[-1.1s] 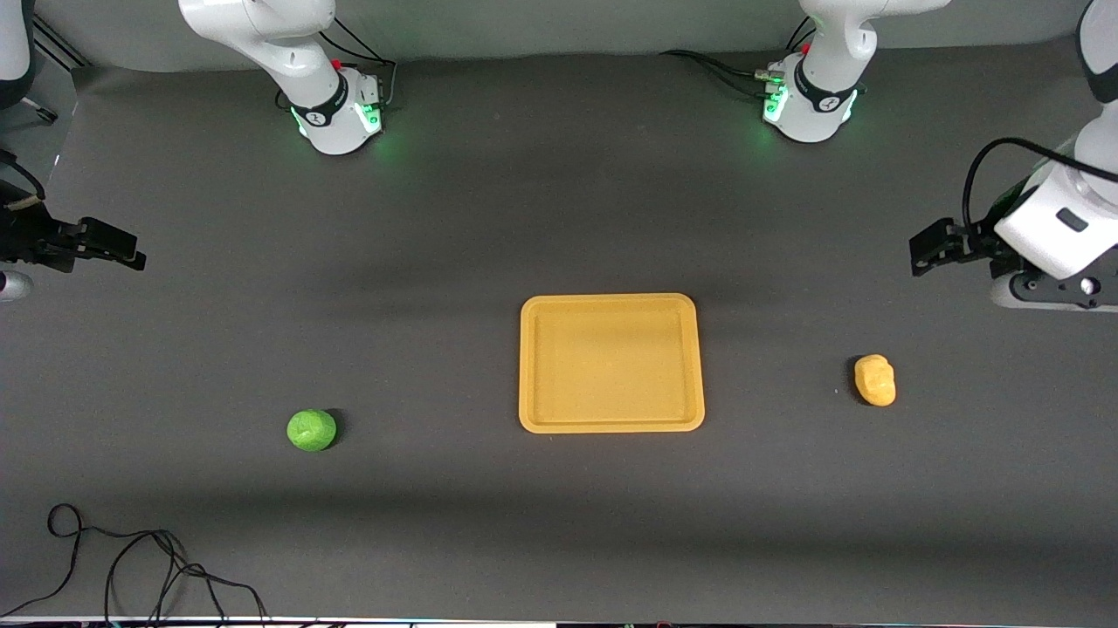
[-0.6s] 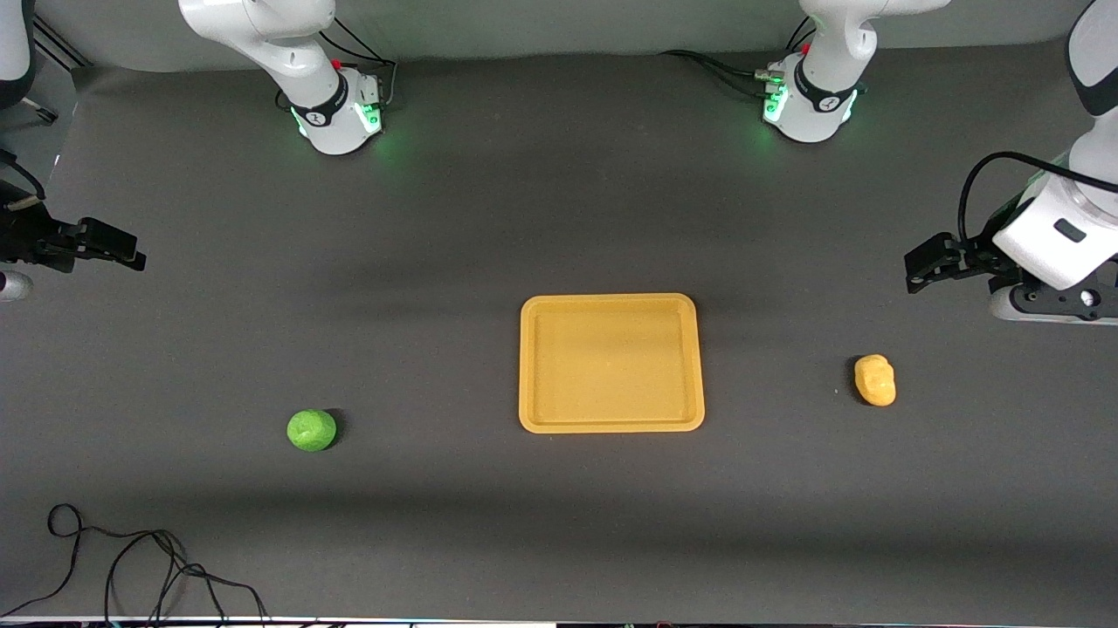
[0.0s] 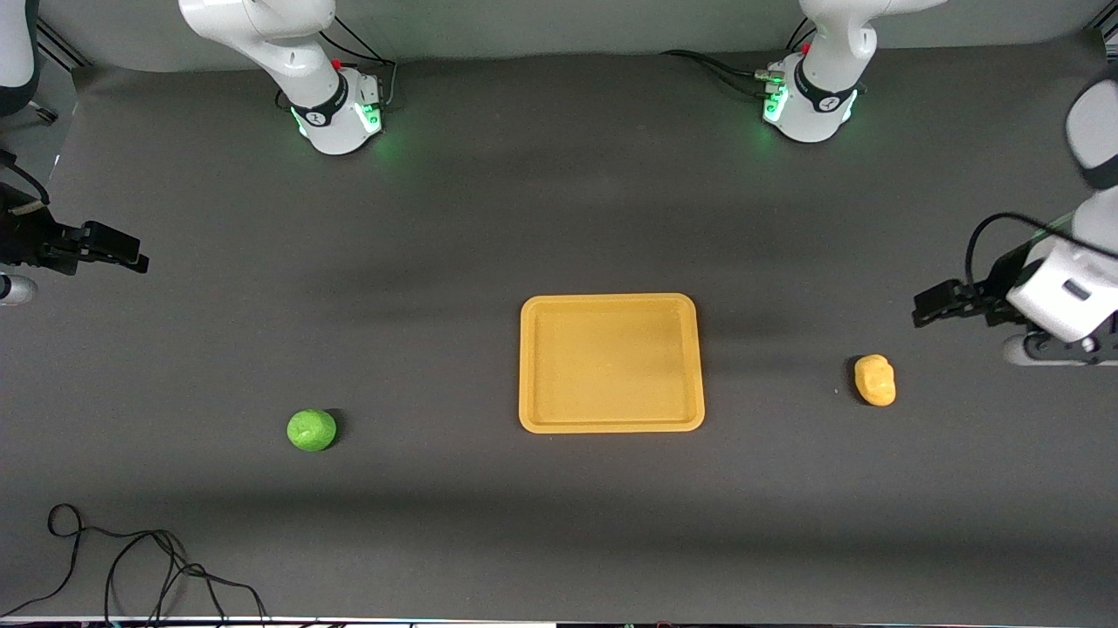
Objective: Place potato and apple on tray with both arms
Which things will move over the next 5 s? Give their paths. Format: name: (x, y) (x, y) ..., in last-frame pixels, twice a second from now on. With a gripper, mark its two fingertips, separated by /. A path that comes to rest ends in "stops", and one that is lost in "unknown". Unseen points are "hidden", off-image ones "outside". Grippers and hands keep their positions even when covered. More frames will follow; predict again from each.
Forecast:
yellow potato: (875, 379) (875, 379) (877, 380) (881, 380) (887, 380) (872, 379) (791, 375) hidden hidden hidden hidden
robot's left gripper: (917, 321)/(984, 320) (873, 361)/(925, 359) (847, 380)/(891, 379) (849, 382)/(895, 381) (856, 381)/(900, 381) (866, 380)/(895, 380) (707, 365)/(737, 360) (657, 365)/(686, 360) (656, 367)/(684, 363) (659, 362)/(689, 358) (653, 363)/(697, 357)
robot's right gripper: (78, 268)/(143, 267) (78, 272)/(143, 270) (80, 274)/(146, 272) (81, 274)/(146, 273) (82, 275)/(147, 273) (82, 275)/(147, 273) (82, 275)/(147, 273) (105, 291)/(170, 286) (160, 349)/(222, 343) (246, 417)/(296, 413) (279, 433)/(326, 429)

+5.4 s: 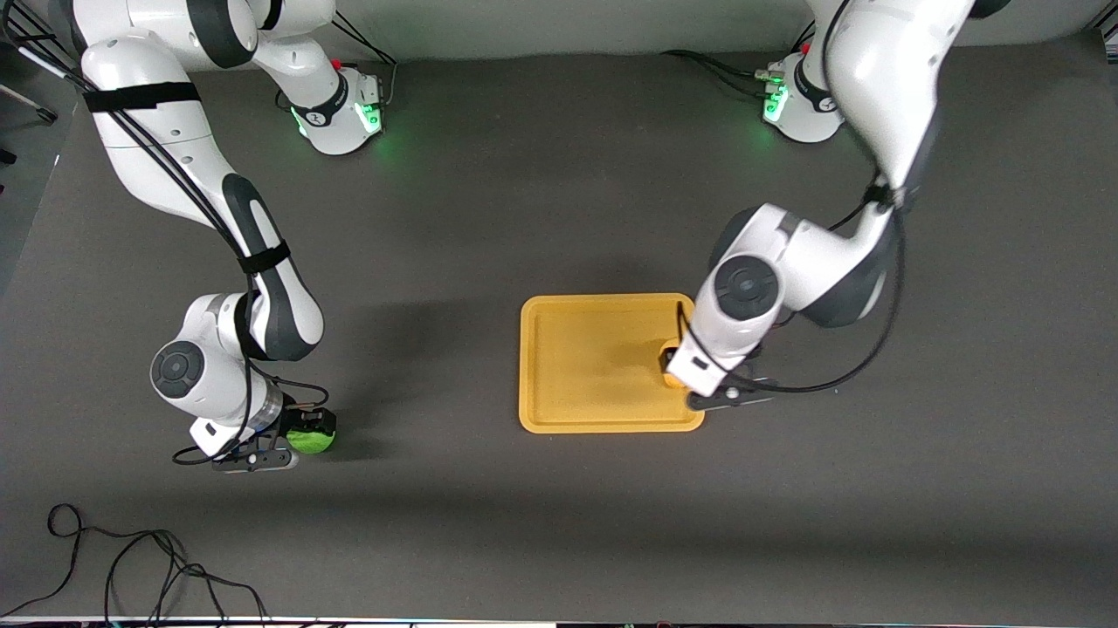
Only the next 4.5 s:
green apple: (311, 431) (401, 401) (492, 370) (564, 359) (600, 363) stops
robot's left gripper: (679, 369)/(730, 360) (809, 339)/(873, 330) (923, 325)/(990, 318) (944, 321)/(1008, 310) (964, 302)/(1027, 290) (972, 286)/(1036, 274) (951, 285)/(1016, 276) (959, 286)/(1025, 276) stops
robot's right gripper: (291, 434)/(327, 431) (284, 435)/(323, 432) (423, 380)/(465, 385) (562, 344)/(599, 355) (583, 357)/(618, 367) (579, 362)/(614, 371) (569, 351)/(615, 364) (477, 311)/(536, 326) (262, 285)/(331, 288) (87, 268)/(153, 268)

